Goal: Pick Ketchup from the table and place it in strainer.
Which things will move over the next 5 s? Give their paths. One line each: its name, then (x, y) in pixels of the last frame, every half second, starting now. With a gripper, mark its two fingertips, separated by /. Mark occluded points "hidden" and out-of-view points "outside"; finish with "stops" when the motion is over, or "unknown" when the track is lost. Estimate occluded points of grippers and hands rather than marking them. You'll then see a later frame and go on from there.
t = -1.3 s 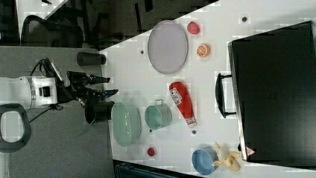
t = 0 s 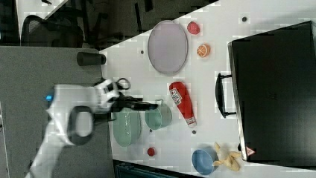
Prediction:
red ketchup bottle: (183, 103) (182, 103) (182, 102) (180, 100) (175, 94) (151, 102) (126, 109) (106, 117) (116, 120) (122, 120) (125, 120)
black two-finger gripper: (154, 105)/(158, 106) (166, 104)/(171, 105) (179, 102)/(184, 104) (185, 100)/(190, 102) (181, 96)/(186, 98) (156, 104)/(161, 105) (132, 111)/(136, 113) (111, 118)/(115, 120) (117, 124)/(121, 125) (115, 121)/(120, 123) (111, 114)/(118, 120)

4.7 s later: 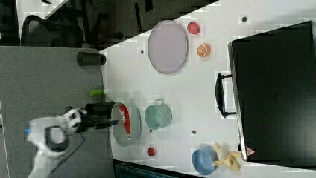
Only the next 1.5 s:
black two-finger gripper: (114, 120)/(119, 121) (113, 108)/(120, 120) (115, 96)/(126, 118) (114, 94)/(125, 119)

